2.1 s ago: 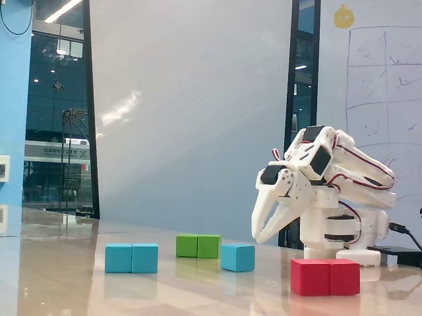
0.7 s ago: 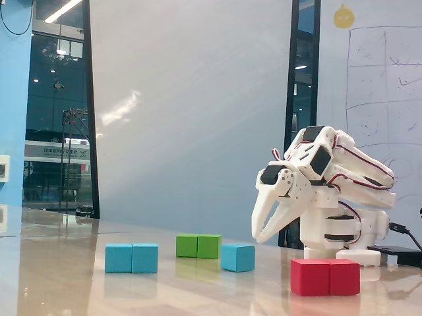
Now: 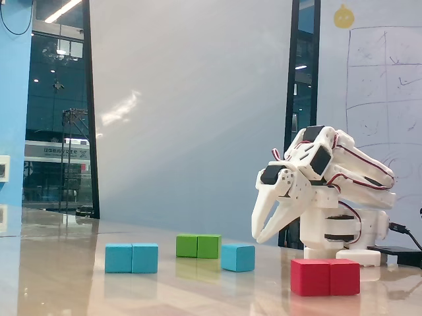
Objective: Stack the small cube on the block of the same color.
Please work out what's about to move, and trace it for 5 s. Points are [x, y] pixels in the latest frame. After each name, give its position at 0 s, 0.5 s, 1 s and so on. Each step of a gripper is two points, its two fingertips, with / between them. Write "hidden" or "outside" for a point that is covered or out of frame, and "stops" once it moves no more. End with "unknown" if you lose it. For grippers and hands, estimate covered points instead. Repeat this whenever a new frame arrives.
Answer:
gripper: [258, 241]/[258, 241] [258, 241]/[258, 241] [251, 231]/[251, 231] [236, 192]/[236, 192] [251, 216]/[251, 216] [248, 226]/[248, 226] [248, 233]/[229, 229] [248, 240]/[210, 239] [253, 253]/[216, 255] [242, 257]/[204, 254] [248, 264]/[227, 264]

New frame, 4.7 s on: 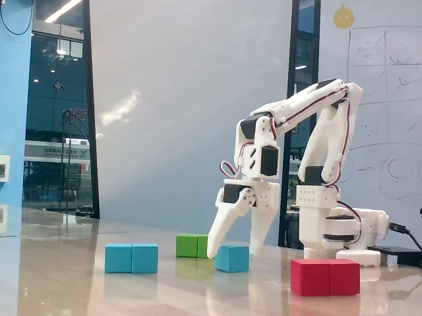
small blue cube: [232, 258] [236, 258] [236, 251] [217, 222] [167, 213] [145, 215] [144, 225] [143, 232] stops
gripper: [249, 262]/[211, 261] [248, 264]/[231, 264] [247, 263]/[230, 263] [230, 223]/[212, 220] [178, 215]/[159, 211] [153, 229]/[132, 225] [152, 231]/[132, 227] [153, 239]/[129, 234] [153, 239]/[127, 234] [139, 234]/[114, 228] [153, 239]/[129, 236]

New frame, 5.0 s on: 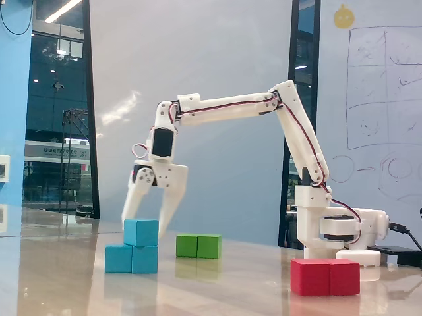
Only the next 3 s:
gripper: [153, 239]/[129, 236] [203, 221]/[184, 218] [223, 214]/[223, 214] [243, 238]/[243, 237] [245, 236]/[245, 236] [251, 239]/[251, 239] [251, 239]/[251, 239]

